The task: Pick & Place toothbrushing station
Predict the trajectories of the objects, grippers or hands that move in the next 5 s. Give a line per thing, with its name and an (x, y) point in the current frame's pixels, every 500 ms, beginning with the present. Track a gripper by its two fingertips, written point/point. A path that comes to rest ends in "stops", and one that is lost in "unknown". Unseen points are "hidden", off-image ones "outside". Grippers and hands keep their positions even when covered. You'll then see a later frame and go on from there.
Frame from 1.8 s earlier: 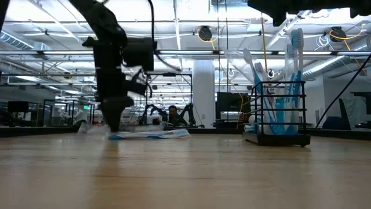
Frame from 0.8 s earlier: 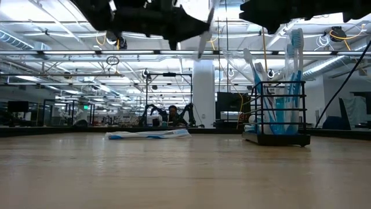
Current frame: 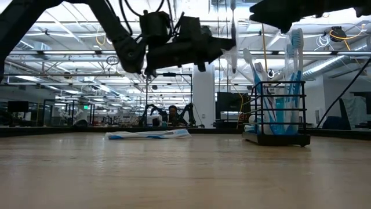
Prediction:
purple and white toothbrush: (234, 36) (248, 36) (247, 35) (247, 34) (246, 34) (246, 33) (246, 33) (246, 33) (247, 33) (242, 28) (241, 34)
robot's left gripper: (235, 42)/(235, 42) (250, 41)/(250, 41) (246, 35)/(246, 35) (248, 35)/(248, 34) (244, 31)/(245, 22) (238, 18)/(239, 7) (240, 12)/(243, 2) (252, 13)/(256, 3) (252, 12)/(253, 9) outside (244, 12)/(244, 12)
robot's right gripper: (251, 10)/(251, 17) (239, 14)/(240, 19) (241, 26)/(242, 31) (241, 27)/(241, 28) (241, 32)/(241, 32) (241, 31)/(242, 32) (241, 30)/(241, 30) (241, 29)/(241, 29) (241, 30)/(241, 30) (249, 27)/(249, 32) (266, 1)/(265, 8)

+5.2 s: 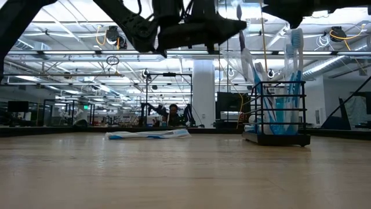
purple and white toothbrush: (242, 42) (246, 55) (250, 78) (252, 87) (255, 93) (258, 95) (262, 95) stops
robot's left gripper: (247, 22)/(247, 22) (250, 35)/(250, 35) (254, 59)/(254, 59) (255, 69)/(255, 68) (252, 75)/(255, 71) (248, 65)/(255, 57) (219, 45)/(224, 35) (151, 98)/(155, 92) (129, 128)/(133, 127) (124, 141)/(127, 143) (121, 144)/(121, 144)
robot's right gripper: (264, 3)/(263, 10) (262, 3)/(261, 10) (261, 5)/(259, 12) (261, 6)/(259, 12) (261, 6)/(259, 13) (261, 6)/(259, 13) (261, 6)/(259, 13) (260, 6)/(259, 13) (259, 9)/(258, 15) stops

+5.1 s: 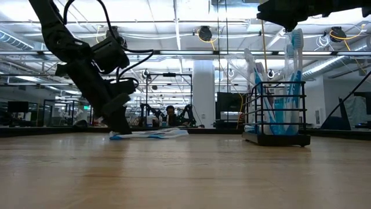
white toothbrush in clear wrapper: (148, 133) (161, 92) (184, 16) (211, 11) (216, 12) (218, 16) (221, 21) (221, 23) (223, 15) (234, 28) (243, 52)
robot's left gripper: (121, 144)/(121, 144) (156, 97)/(156, 97) (184, 19)/(184, 19) (219, 14)/(219, 13) (219, 12)/(220, 12) (213, 11)/(215, 1) (230, 1)/outside outside outside outside (247, 32)/(248, 32)
robot's right gripper: (258, 10)/(257, 16) (258, 10)/(257, 16) (234, 10)/(235, 17) outside/(218, 8) (217, 4)/(217, 5) (217, 20)/(217, 21) (217, 29)/(217, 29) (218, 32)/(218, 33) (219, 29)/(219, 31) outside/(250, 4) outside/(253, 2)

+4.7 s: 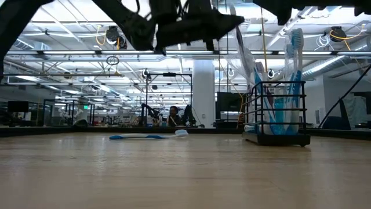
white toothbrush in clear wrapper: (241, 42) (244, 58) (246, 69) (248, 69) (252, 80) (256, 91) (258, 92) stops
robot's left gripper: (244, 14)/(244, 14) (248, 36)/(248, 36) (250, 47)/(250, 47) (252, 50)/(252, 49) (256, 64)/(256, 64) (254, 72)/(255, 70) (252, 74)/(256, 66) (248, 56)/(253, 44) (245, 67)/(251, 58) (246, 41)/(251, 28) (251, 41)/(256, 29)

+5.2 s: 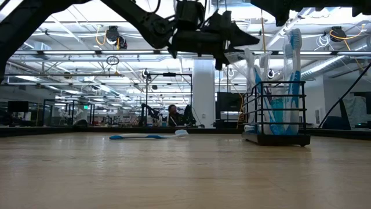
blue and white toothbrush: (149, 136) (149, 136) (149, 136) (149, 136) (149, 136) (147, 136) (163, 94) (184, 14) (197, 8) (211, 3) (209, 4)
robot's left gripper: (254, 52)/(259, 40) (250, 33)/(251, 17) (187, 73)/(187, 59) (134, 128)/(138, 127) (134, 148)/(137, 151) (135, 151)/(135, 151) (166, 99)/(166, 98) (186, 15)/(185, 15) outside outside outside
robot's right gripper: outside/(252, 1) outside/(252, 2) outside/(252, 6) outside/(252, 5) outside/(252, 6) outside/(252, 7) (254, 1)/(250, 13) outside/(232, 10) (209, 1)/(209, 13) (199, 9)/(200, 20) (199, 13)/(199, 14)

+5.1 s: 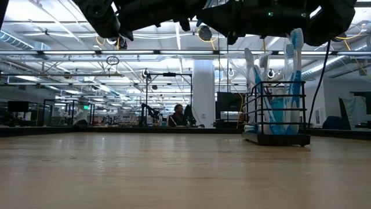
blue and white toothbrush: (209, 4) (219, 5) (221, 8) (221, 8) (221, 8) (221, 8) (233, 23) (245, 38) (253, 53) (257, 68) (258, 75)
robot's left gripper: outside outside outside outside outside outside outside (257, 14)/(257, 14) (257, 21)/(257, 21) (263, 48)/(263, 47) (264, 58)/(264, 58)
robot's right gripper: (199, 13)/(199, 14) (215, 26)/(215, 26) (217, 34)/(217, 34) (217, 35)/(217, 35) (217, 34)/(217, 34) (217, 33)/(217, 34) outside/(245, 5) outside/(248, 5) stops

